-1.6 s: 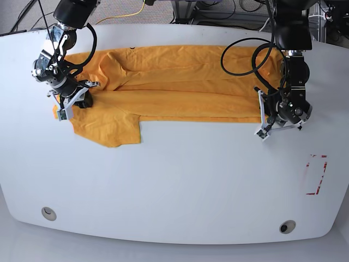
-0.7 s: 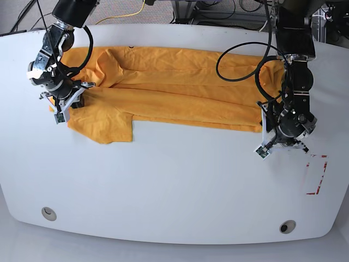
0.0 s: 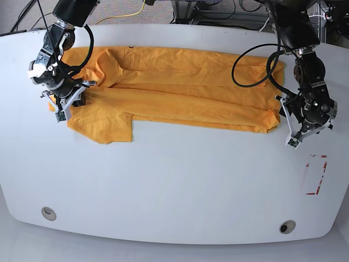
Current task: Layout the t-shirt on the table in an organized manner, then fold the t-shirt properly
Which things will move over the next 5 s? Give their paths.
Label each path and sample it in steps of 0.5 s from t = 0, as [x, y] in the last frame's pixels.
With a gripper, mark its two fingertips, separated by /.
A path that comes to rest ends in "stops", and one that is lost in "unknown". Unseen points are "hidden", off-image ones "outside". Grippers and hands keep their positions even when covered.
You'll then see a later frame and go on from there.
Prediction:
robot's left gripper: [298, 125]/[285, 118] [284, 127]/[271, 120] [282, 124]/[268, 119] [276, 122]/[262, 116] [276, 130]/[262, 125] [272, 132]/[261, 128] [266, 134]/[263, 132] [279, 125]/[275, 123] [295, 130]/[280, 125] [292, 127]/[276, 124] [273, 135]/[258, 130]

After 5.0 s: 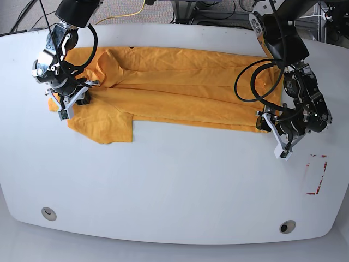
robot's left gripper: [273, 135]/[258, 130] [268, 129]/[254, 125] [267, 130]/[254, 126] [263, 128]/[262, 127] [277, 127]/[276, 127] [281, 109]/[279, 108] [289, 99]/[282, 94] [300, 109]/[285, 98] [279, 120]/[266, 107] [271, 139]/[258, 126] [278, 127]/[264, 120]
robot's right gripper: [87, 102]/[84, 103] [87, 102]/[84, 103] [87, 102]/[84, 103] [87, 102]/[84, 103] [87, 103]/[84, 103] [88, 103]/[85, 103] [88, 103]/[85, 103] [88, 105]/[84, 105] [87, 104]/[84, 105] [87, 106]/[84, 106] [91, 108]/[88, 108]

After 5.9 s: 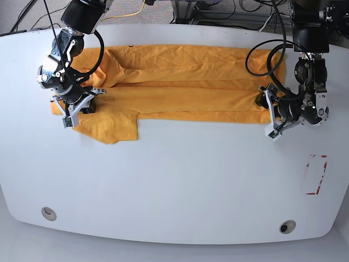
orange t-shirt: [165, 88] [170, 86] [171, 85] [171, 85] [171, 85] [171, 85] [171, 85] [171, 85] [170, 85] [171, 83] [172, 82]
robot's left gripper: [269, 114]/[258, 105] [282, 103]/[274, 94] [277, 98]/[269, 89] [259, 92]/[251, 84] [253, 92]/[245, 84] [256, 94]/[248, 86] [257, 100]/[249, 92] [257, 100]/[249, 92] [256, 101]/[247, 93] [255, 102]/[247, 95] [253, 104]/[245, 96]
robot's right gripper: [93, 112]/[89, 112] [92, 112]/[89, 112] [92, 112]/[89, 112] [85, 131]/[78, 132] [96, 140]/[69, 142] [101, 135]/[77, 135] [111, 137]/[86, 136] [107, 135]/[103, 135] [104, 134]/[103, 134] [104, 121]/[103, 121] [129, 100]/[128, 101]

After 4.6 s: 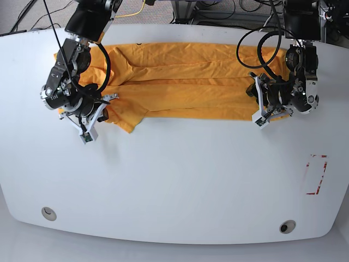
orange t-shirt: [171, 83] [172, 82] [172, 82] [172, 83] [172, 83] [171, 83] [169, 85] [166, 89] stops
robot's left gripper: [254, 103]/[246, 96] [253, 105]/[245, 98] [252, 106]/[245, 99] [252, 108]/[244, 101] [250, 107]/[242, 100] [249, 107]/[241, 100] [243, 112]/[235, 104] [230, 122]/[223, 114] [252, 129]/[243, 119] [278, 126]/[265, 116] [277, 104]/[264, 93]
robot's right gripper: [110, 116]/[108, 117] [130, 96]/[129, 97] [131, 76]/[126, 79] [132, 62]/[108, 81] [124, 84]/[102, 98] [118, 91]/[110, 95] [113, 82]/[111, 83] stops

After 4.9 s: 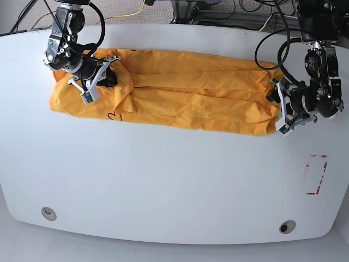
robot's left gripper: [278, 110]/[266, 99] [273, 93]/[261, 83] [260, 92]/[248, 80] [261, 90]/[250, 78] [262, 90]/[251, 78] [262, 86]/[259, 83] [270, 97]/[269, 96] [272, 109]/[272, 109] [274, 121]/[274, 121] [277, 120]/[275, 118] [300, 138]/[287, 130]

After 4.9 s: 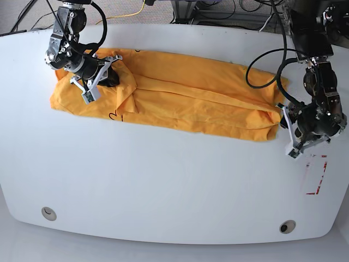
orange t-shirt: [167, 94] [167, 94] [167, 94] [167, 94] [166, 94] [166, 95] [165, 98] [151, 94] [139, 92] stops
robot's left gripper: [293, 136]/[282, 128] [294, 126]/[281, 120] [290, 116]/[278, 113] [281, 117]/[269, 113] [265, 119]/[253, 114] [258, 114]/[256, 113] [257, 125]/[255, 124] [203, 111]/[202, 109] [171, 107]/[170, 105] [170, 106]/[163, 94] [136, 110]/[132, 94]

